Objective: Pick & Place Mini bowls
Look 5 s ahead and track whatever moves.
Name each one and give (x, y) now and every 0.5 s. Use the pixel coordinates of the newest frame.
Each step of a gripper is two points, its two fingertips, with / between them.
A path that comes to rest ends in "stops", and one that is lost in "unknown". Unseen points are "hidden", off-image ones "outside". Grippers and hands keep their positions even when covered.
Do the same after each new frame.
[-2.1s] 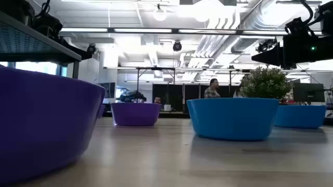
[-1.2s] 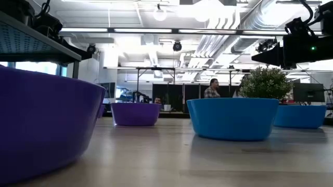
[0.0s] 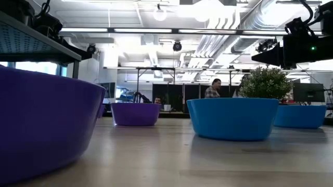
robot's left gripper: (91, 57)/(91, 57) (91, 57)/(91, 57) (91, 57)/(91, 57) (89, 53)/(89, 53) (83, 34)/(83, 34) (96, 45)/(96, 45) (94, 71)/(94, 71) (97, 82)/(98, 82) (94, 89)/(95, 90) (94, 90)/(95, 91) (92, 98)/(93, 100)

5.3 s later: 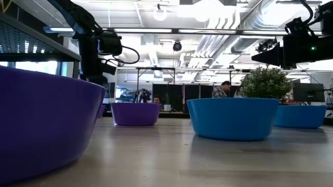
robot's left gripper: (93, 97)/(95, 100) (95, 97)/(97, 99) (95, 98)/(98, 100) (95, 98)/(96, 100) (97, 100)/(98, 101) (90, 88)/(91, 88) (102, 77)/(102, 77) (94, 92)/(95, 92) (93, 95)/(95, 94) (108, 82)/(108, 82) (122, 90)/(123, 91)

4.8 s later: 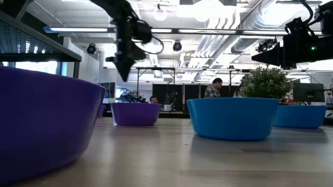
robot's left gripper: (125, 82)/(125, 82) (119, 94)/(124, 95) (111, 96)/(117, 98) (106, 88)/(108, 90) (100, 93)/(100, 93) (101, 93)/(101, 93) (89, 103)/(89, 103) (93, 108)/(93, 108) (104, 99)/(104, 99) (99, 98)/(104, 99) (95, 106)/(99, 108)

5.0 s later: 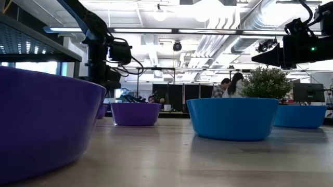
purple mini bowl: (92, 112) (91, 112) (75, 74) (60, 36) hidden hidden hidden hidden hidden hidden hidden
robot's left gripper: (95, 106)/(99, 108) (95, 108)/(95, 108) (104, 77)/(104, 77) (75, 24)/(75, 24) outside outside outside outside outside (50, 4)/(49, 2) (97, 47)/(97, 47)

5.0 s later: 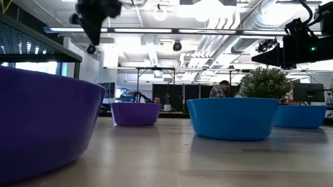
green mini bowl: hidden hidden hidden hidden hidden hidden hidden (95, 60) (65, 13) hidden hidden
robot's left gripper: (97, 47)/(97, 47) (101, 79)/(106, 79) (85, 92)/(90, 92) (78, 99)/(84, 99) (73, 99)/(82, 99) (66, 110)/(74, 110) (72, 107)/(73, 107) (102, 52)/(102, 52) outside outside outside

